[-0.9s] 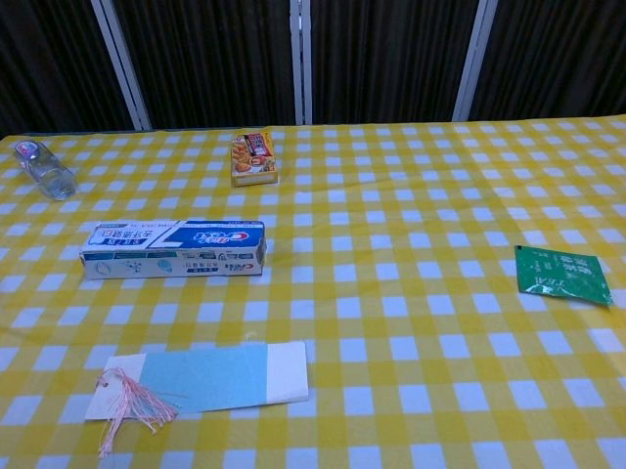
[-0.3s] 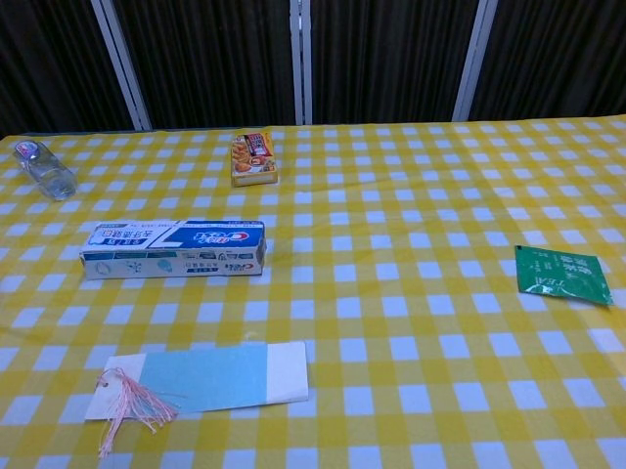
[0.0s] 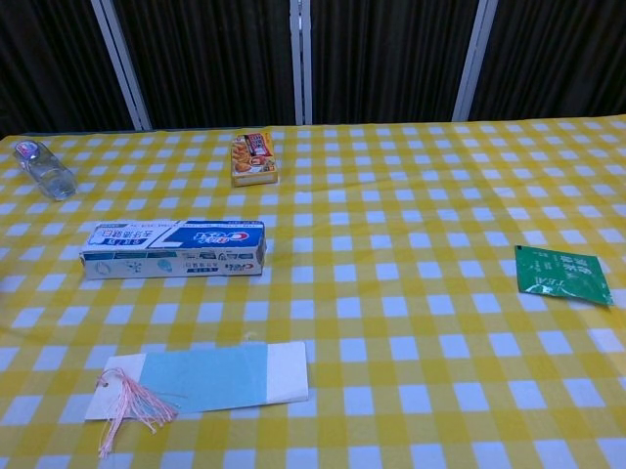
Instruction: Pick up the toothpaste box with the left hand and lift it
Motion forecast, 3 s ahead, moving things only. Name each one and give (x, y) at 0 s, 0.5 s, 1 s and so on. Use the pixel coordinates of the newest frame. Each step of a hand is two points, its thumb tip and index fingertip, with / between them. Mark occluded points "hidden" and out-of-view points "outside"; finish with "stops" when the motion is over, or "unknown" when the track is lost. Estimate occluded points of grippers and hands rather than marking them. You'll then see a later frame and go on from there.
blue and white toothpaste box: (173, 249) (173, 249) (173, 249) (170, 248) (173, 190) (254, 68) (243, 9)
left robot hand: outside (100, 238)/(149, 159) (166, 273)/(205, 208) (185, 273)/(212, 225) (191, 214)/(216, 166) (273, 77)/(248, 29) outside

